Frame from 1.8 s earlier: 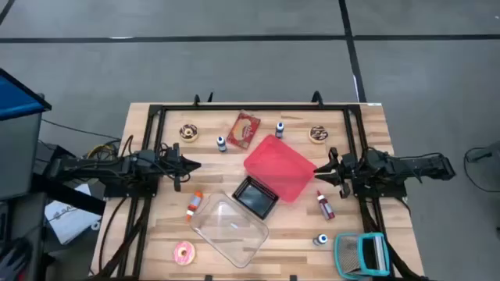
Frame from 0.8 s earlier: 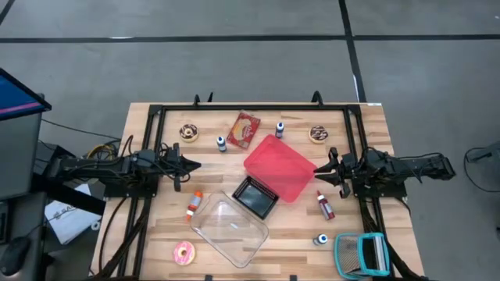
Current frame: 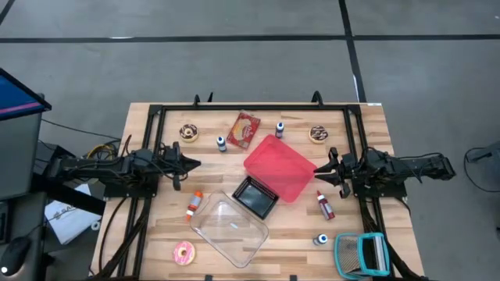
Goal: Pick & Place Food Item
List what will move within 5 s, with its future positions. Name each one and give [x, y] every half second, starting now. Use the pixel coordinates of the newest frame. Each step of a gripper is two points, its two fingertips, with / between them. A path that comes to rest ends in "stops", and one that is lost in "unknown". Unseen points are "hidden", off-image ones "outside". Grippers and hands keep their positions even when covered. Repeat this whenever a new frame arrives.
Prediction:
robot's left gripper: [201, 163]/[201, 163] [199, 152]/[199, 152] [189, 132]/[189, 132] [185, 122]/[185, 122] [186, 124]/[186, 124] [187, 116]/[188, 117] [164, 114]/[170, 117] [171, 116]/[181, 119] [177, 122]/[187, 125] [176, 130]/[186, 131] [177, 129]/[186, 129]
robot's right gripper: [314, 175]/[313, 171] [314, 175]/[313, 171] [322, 167]/[320, 163] [350, 153]/[346, 150] [363, 144]/[359, 141] [370, 139]/[366, 136] [366, 137]/[362, 134] [362, 134]/[358, 132] [362, 133]/[359, 130] [359, 131]/[356, 129] [346, 133]/[343, 131]

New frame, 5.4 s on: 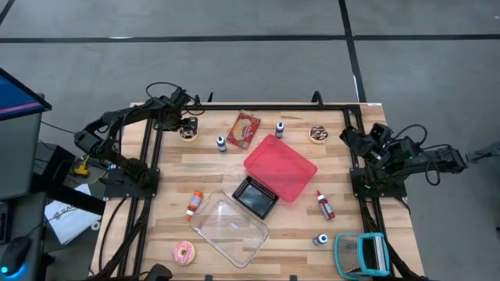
robot's left gripper: [176, 129]/[186, 129] [177, 131]/[186, 131] [179, 134]/[188, 133] [180, 134]/[189, 133] [180, 133]/[189, 132] [182, 134]/[191, 132] [183, 133]/[192, 132] [182, 144]/[191, 142] [183, 142]/[191, 140] [179, 139]/[188, 135] [177, 139]/[185, 133]

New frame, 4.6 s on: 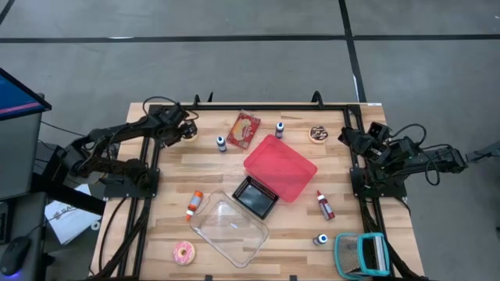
chocolate sprinkle donut: [188, 133] [189, 133] [190, 133] [191, 133] [191, 133] [191, 133] [204, 146] [217, 160] [230, 174] [247, 185] [250, 189]
robot's left gripper: [179, 139]/[187, 135] [176, 141]/[184, 135] [180, 142]/[186, 136] [183, 141]/[190, 133] [184, 140]/[190, 133] [185, 139]/[189, 134] [189, 137]/[192, 135] [202, 163]/[204, 163] [227, 168]/[228, 169] [241, 181]/[244, 183] [242, 183]/[245, 185]
robot's right gripper: [346, 131]/[342, 129] [346, 131]/[342, 129] [346, 131]/[342, 129] [346, 131]/[342, 129] [346, 131]/[343, 129] [346, 131]/[343, 129] [347, 131]/[343, 129] [352, 130]/[349, 127] [353, 131]/[349, 129] [355, 138]/[351, 136] [357, 145]/[352, 143]

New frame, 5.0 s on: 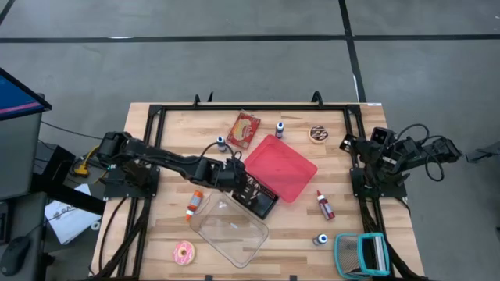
robot's left gripper: [242, 183]/[245, 185] [243, 186]/[245, 188] [240, 185]/[243, 188] [239, 183]/[245, 188] [233, 177]/[239, 183] [193, 206]/[196, 214] [172, 249]/[175, 260] [174, 237]/[180, 250] stops
robot's right gripper: [357, 145]/[352, 143] [358, 146]/[352, 144] [357, 146]/[352, 144] [358, 147]/[352, 144] [360, 147]/[355, 144] [367, 141]/[361, 138] [369, 135]/[364, 132] [365, 133]/[360, 130] stops

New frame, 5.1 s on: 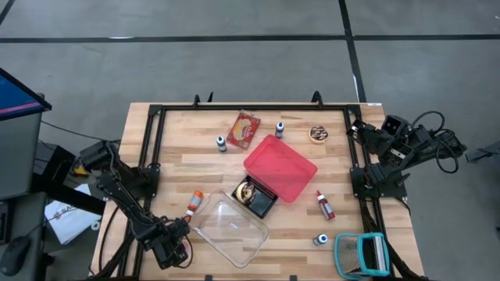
pink frosted donut: [183, 251] [177, 245] [205, 221] [234, 196] [252, 191] [255, 196] stops
robot's left gripper: [175, 241]/[180, 250] [174, 234]/[178, 239] [169, 210]/[173, 215] [227, 178]/[231, 183] [252, 180]/[255, 187] [247, 188]/[249, 195] [250, 187]/[252, 196] [252, 176]/[255, 188] [224, 147]/[231, 156] [232, 148]/[237, 157] [217, 116]/[223, 126]
robot's right gripper: [364, 133]/[359, 130] [364, 133]/[359, 130] [366, 132]/[361, 129] [367, 132]/[361, 129] [371, 136]/[365, 133] [369, 144]/[363, 141] [369, 146]/[363, 143] [369, 146]/[363, 143] [363, 145]/[358, 142] [323, 134]/[324, 132] [317, 125]/[320, 124]

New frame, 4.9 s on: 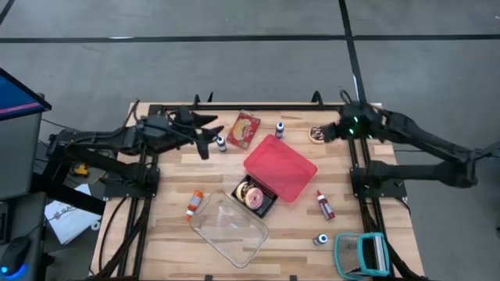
chocolate striped donut: [318, 134] [318, 134] [318, 134] [318, 134] [318, 134] [317, 134] [313, 137] [293, 156] [274, 175] [266, 190] [265, 197]
robot's left gripper: [219, 118]/[224, 127] [218, 120]/[223, 130] [219, 126]/[223, 136] [218, 126]/[222, 136] [213, 122]/[216, 132] [213, 120]/[216, 130] [213, 120]/[216, 130] [208, 118]/[211, 128] [206, 125]/[208, 135] [206, 133]/[208, 143] [207, 135]/[209, 146]
robot's right gripper: [320, 130]/[323, 129] [312, 127]/[322, 126] [319, 127]/[329, 127] [321, 132]/[331, 134] [320, 132]/[329, 135] [316, 134]/[325, 137] [318, 133]/[322, 134] [311, 134]/[315, 135] [276, 171]/[279, 170] [268, 190]/[270, 187] [264, 193]/[265, 187]

